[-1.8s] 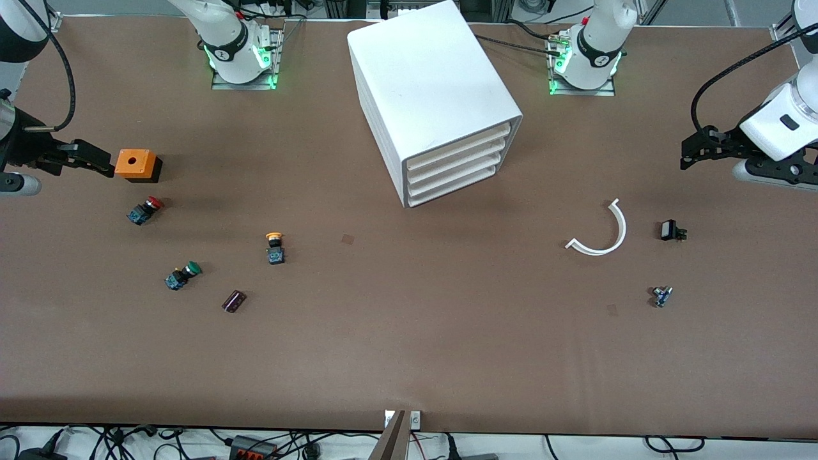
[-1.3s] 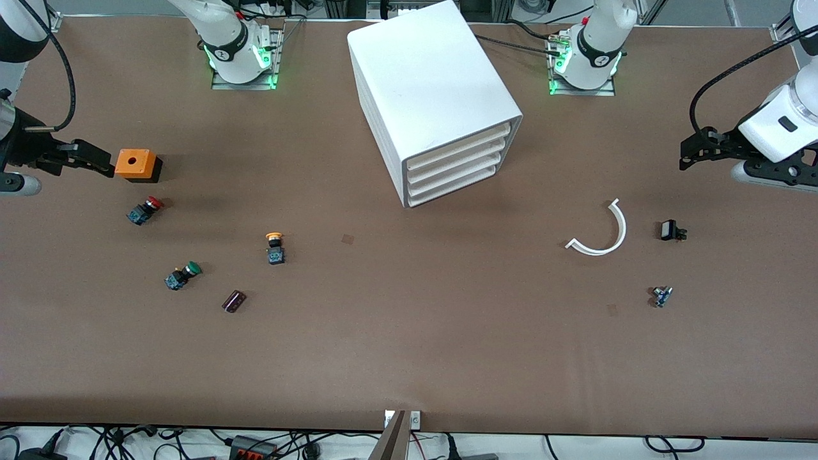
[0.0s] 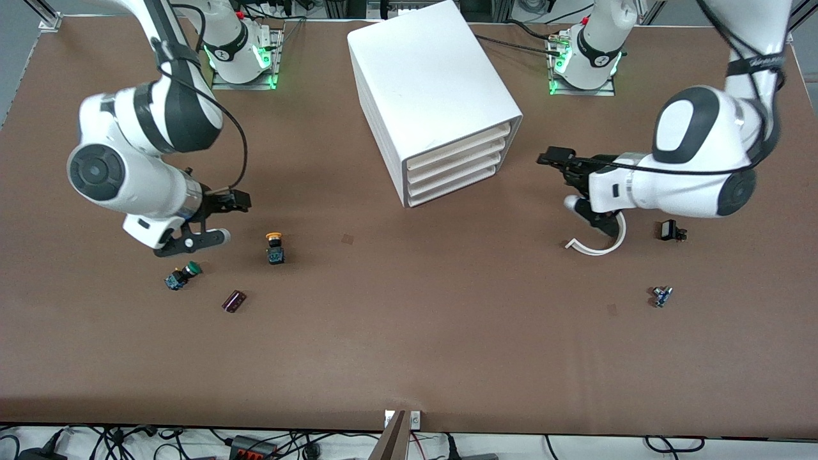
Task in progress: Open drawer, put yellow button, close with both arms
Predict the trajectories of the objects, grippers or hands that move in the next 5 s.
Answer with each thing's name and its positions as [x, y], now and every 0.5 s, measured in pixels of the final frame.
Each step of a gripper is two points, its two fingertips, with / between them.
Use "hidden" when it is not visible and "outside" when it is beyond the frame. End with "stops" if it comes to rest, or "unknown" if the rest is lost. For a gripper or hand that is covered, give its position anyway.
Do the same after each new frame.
yellow push button: [275, 248] [275, 248] [275, 248] [275, 248] [275, 248] [271, 255] [278, 256] [337, 227] [415, 189] [463, 174] [471, 173]
white drawer: [444, 106] [444, 106] [444, 106] [444, 106] [444, 106] [455, 130] [467, 156] stops
robot's left gripper: [541, 160]/[567, 180] [499, 150]/[507, 172] [488, 138]/[489, 150] [486, 134]/[486, 145] [483, 138]/[483, 141] [502, 168]/[501, 171] [513, 187]/[512, 193] [531, 183]/[536, 197] [567, 184]/[592, 190] [576, 195]/[610, 191] [568, 198]/[604, 191]
robot's right gripper: [201, 217]/[241, 208] [231, 233]/[267, 224] [249, 245]/[283, 237] [257, 250]/[289, 242] [261, 249]/[289, 243] [267, 255]/[281, 252] [261, 270]/[278, 265] [331, 231]/[349, 225] [406, 188]/[425, 182] [451, 175]/[468, 168] [458, 175]/[474, 168]

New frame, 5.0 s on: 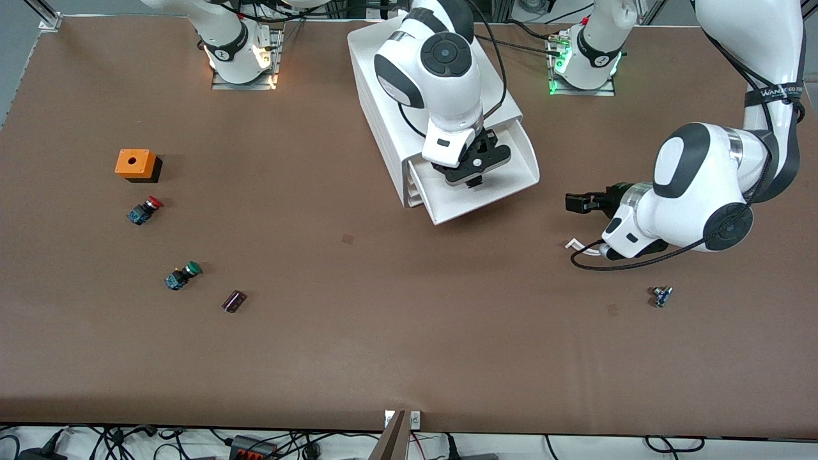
yellow push button: [472, 172] [467, 174] [466, 175] [465, 173] [462, 168] [454, 153] hidden hidden hidden hidden hidden
white drawer: [467, 156] [467, 156] [467, 156] [467, 156] [465, 152] [455, 133] [451, 122] [446, 111] stops
robot's left gripper: [568, 198]/[605, 191] [568, 198]/[605, 191] [565, 203]/[602, 196] [517, 222]/[553, 210] [480, 210]/[516, 200] [465, 184]/[501, 176] [454, 166]/[489, 159] [450, 160]/[485, 154] [476, 181]/[513, 173] [574, 221]/[617, 222] [648, 207]/[695, 212]
robot's right gripper: [458, 175]/[474, 168] [449, 175]/[469, 167] [432, 182]/[472, 167] [325, 230]/[371, 227] [202, 262]/[245, 268] [155, 258]/[197, 268] [67, 228]/[109, 240] [26, 206]/[76, 212] [36, 199]/[85, 204] [40, 181]/[89, 185] [43, 181]/[92, 183]

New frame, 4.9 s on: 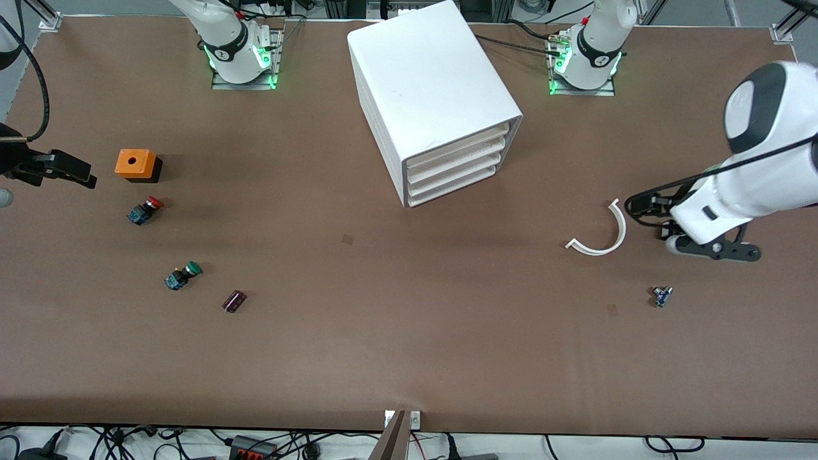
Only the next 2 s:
robot's left gripper: [634, 214]/[680, 220] [675, 170]/[728, 174] [665, 170]/[715, 174] stops

